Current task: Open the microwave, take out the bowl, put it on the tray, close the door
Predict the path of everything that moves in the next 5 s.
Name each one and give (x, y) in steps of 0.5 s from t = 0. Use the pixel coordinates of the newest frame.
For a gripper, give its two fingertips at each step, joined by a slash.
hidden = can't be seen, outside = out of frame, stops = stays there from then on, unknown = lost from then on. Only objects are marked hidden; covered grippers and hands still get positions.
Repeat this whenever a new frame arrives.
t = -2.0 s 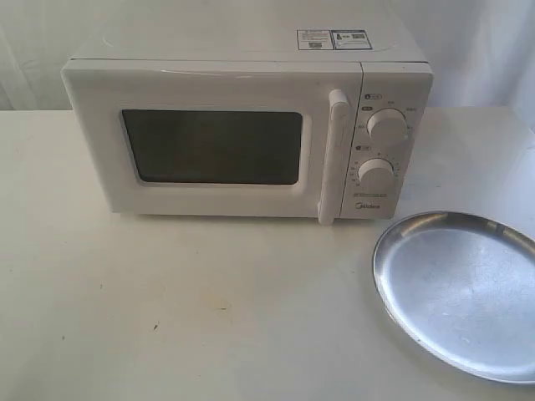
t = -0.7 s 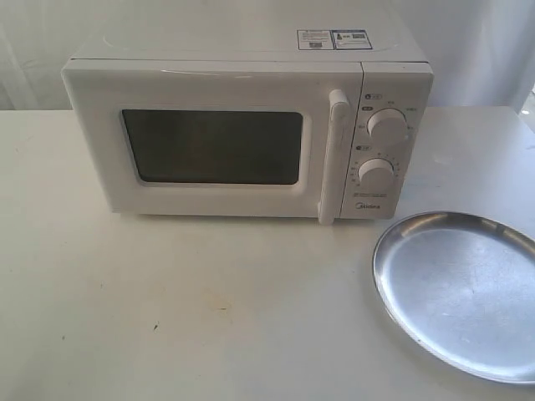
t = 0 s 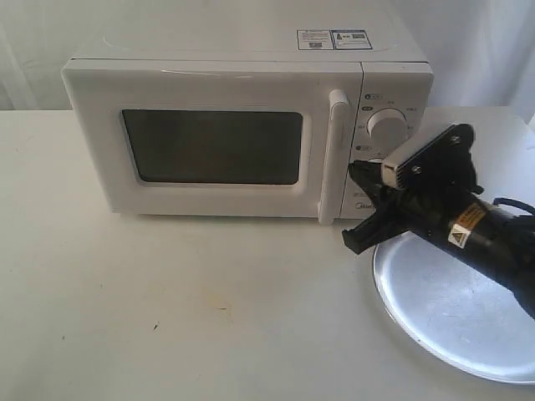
white microwave door: (217, 139) (217, 139) (216, 139) (216, 139) (214, 139) (208, 154) (199, 174) (177, 185) (109, 214) (55, 237) (55, 237)
robot's right gripper: (355, 168)/(355, 168) (315, 195)/(356, 161) (315, 174)/(331, 163) (308, 174)/(321, 165) (307, 173)/(320, 164) (304, 171)/(319, 163) (237, 246)/(244, 232) (251, 277)/(270, 237) (222, 296)/(225, 265) (200, 184)/(226, 140) (196, 177)/(221, 142)

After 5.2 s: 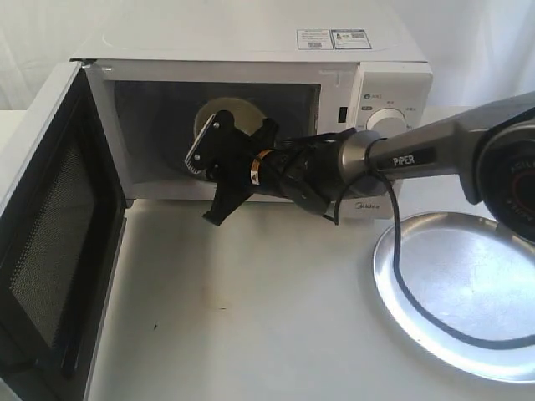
white microwave door: (55, 237) (53, 238) (53, 238) (53, 238) (53, 238) (53, 238) (128, 192) (217, 139) stops
cream bowl: (232, 129) (298, 177) (399, 250) (452, 255) stops
robot's right gripper: (214, 172)/(221, 160) (234, 188)/(236, 185) (397, 279)/(398, 276) (412, 285)/(421, 271) (207, 184)/(212, 178) outside (41, 206)/(41, 206) (237, 95)/(237, 95) (259, 114)/(259, 114) (433, 105)/(433, 105) outside

